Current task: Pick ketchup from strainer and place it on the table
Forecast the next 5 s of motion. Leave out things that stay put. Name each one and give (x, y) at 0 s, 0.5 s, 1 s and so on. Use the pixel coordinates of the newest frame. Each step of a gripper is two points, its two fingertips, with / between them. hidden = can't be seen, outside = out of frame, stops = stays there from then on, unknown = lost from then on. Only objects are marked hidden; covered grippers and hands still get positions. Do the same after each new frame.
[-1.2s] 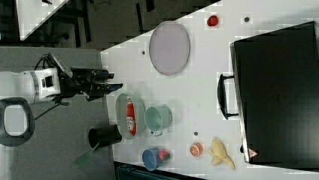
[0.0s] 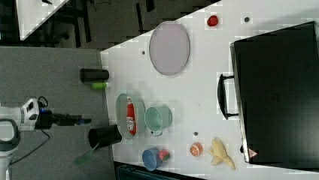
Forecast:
red ketchup bottle: (131, 117) (131, 117) (131, 117) (131, 117) (131, 117) (122, 115) (111, 114) (117, 99) (133, 77) (151, 55) (189, 70)
black robot gripper: (91, 121)/(82, 117) (101, 128)/(92, 126) (117, 131)/(110, 129) (134, 129)/(127, 127) (135, 128)/(131, 126) (128, 127)/(123, 126) (119, 126)/(113, 125) (125, 114)/(119, 113) (141, 94)/(136, 93) (159, 76)/(154, 75) (193, 91)/(188, 89)

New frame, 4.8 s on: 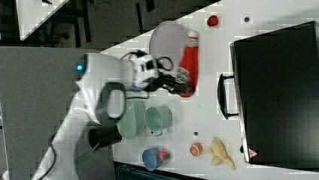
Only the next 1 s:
red ketchup bottle: (189, 67) (189, 76) (190, 85)
black robot gripper: (193, 89)/(188, 88) (192, 94)/(187, 92) (191, 99)/(186, 97)

